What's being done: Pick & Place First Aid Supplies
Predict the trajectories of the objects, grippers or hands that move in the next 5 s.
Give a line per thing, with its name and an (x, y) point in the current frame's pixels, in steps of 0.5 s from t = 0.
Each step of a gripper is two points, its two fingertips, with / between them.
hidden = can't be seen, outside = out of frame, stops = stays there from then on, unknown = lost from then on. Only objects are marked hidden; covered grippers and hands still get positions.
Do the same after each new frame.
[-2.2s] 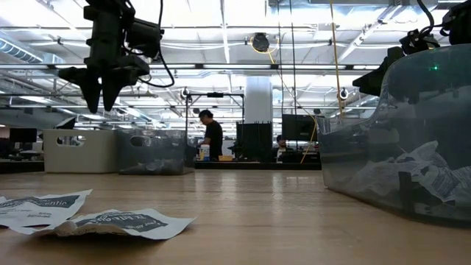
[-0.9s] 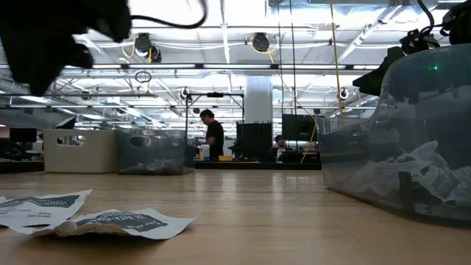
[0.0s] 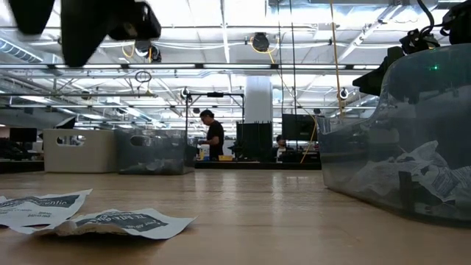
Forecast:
white antiseptic towelette packet: (38, 208) (38, 211) (42, 204) (50, 174) (119, 62) (133, 74) (125, 92) (116, 102) (107, 113) hidden hidden
white antiseptic towelette packet: (112, 224) (112, 224) (114, 224) (122, 223) stops
robot's left gripper: (74, 61)/(32, 30) (42, 194)/outside (44, 209)/(21, 212) (35, 203)/(35, 203) (118, 65)/(118, 65) (132, 80)/(132, 80) (124, 104)/(124, 104) (111, 113)/(111, 113) (104, 116)/(104, 116) (104, 137)/(104, 137) (105, 146)/(112, 146)

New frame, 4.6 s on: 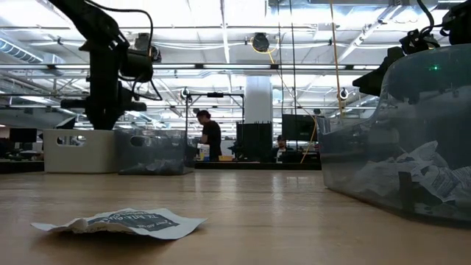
white antiseptic towelette packet: (124, 223) (124, 223) (124, 223) (124, 223) (124, 223) (124, 223) (124, 223) (124, 223) (124, 223) (129, 222) (148, 214)
robot's left gripper: (105, 143)/(105, 143) (103, 146)/(114, 146) (99, 129)/(115, 128) (99, 114)/(110, 112) (106, 108)/(108, 103) (74, 94)/(56, 84) (57, 97)/(28, 86) (122, 53)/(90, 27) (161, 66)/(126, 28) (142, 208)/(79, 216) (163, 205)/(131, 214)

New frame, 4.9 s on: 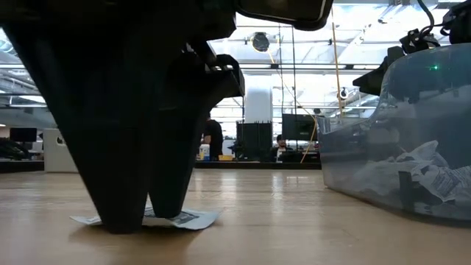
white antiseptic towelette packet: (149, 218) (147, 198) (157, 212) (165, 226) (166, 225) (168, 224) (169, 223) (163, 215) (165, 59) (169, 49) (146, 69)
robot's left gripper: (166, 204)/(125, 215) (147, 211)/(146, 211) (175, 78)/(175, 78) (177, 44)/(176, 44) (183, 55)/(149, 17) (164, 157)/(109, 145) (153, 217)/(103, 227) (145, 226)/(143, 226) (153, 78)/(153, 78) (156, 58)/(156, 58) (165, 88)/(165, 88)

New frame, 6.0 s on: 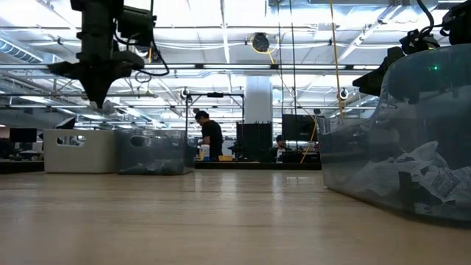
robot's left gripper: (97, 109)/(97, 109) (91, 120)/(92, 120) (100, 144)/(101, 144) (95, 153)/(97, 154) (97, 141)/(113, 141) (66, 124)/(77, 120) (56, 119)/(66, 115) (33, 112)/(43, 101) outside outside outside

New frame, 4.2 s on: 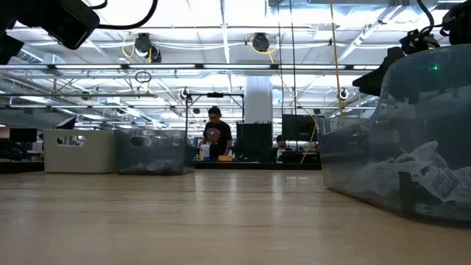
white paper packet: hidden hidden hidden hidden hidden hidden hidden (38, 78) (95, 98) (130, 110) hidden
robot's left gripper: outside outside outside outside outside outside outside (52, 81)/(52, 81) (132, 100)/(132, 100) (127, 115)/(127, 115) (109, 122)/(109, 122)

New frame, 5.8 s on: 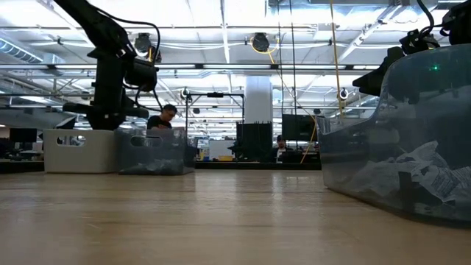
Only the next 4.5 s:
robot's left gripper: (102, 149)/(104, 149) (102, 142)/(120, 142) (121, 113)/(137, 109) (135, 95)/(145, 84) (129, 104)/(135, 93) (129, 106)/(134, 97) (126, 86)/(129, 76) (124, 82)/(127, 72) stops

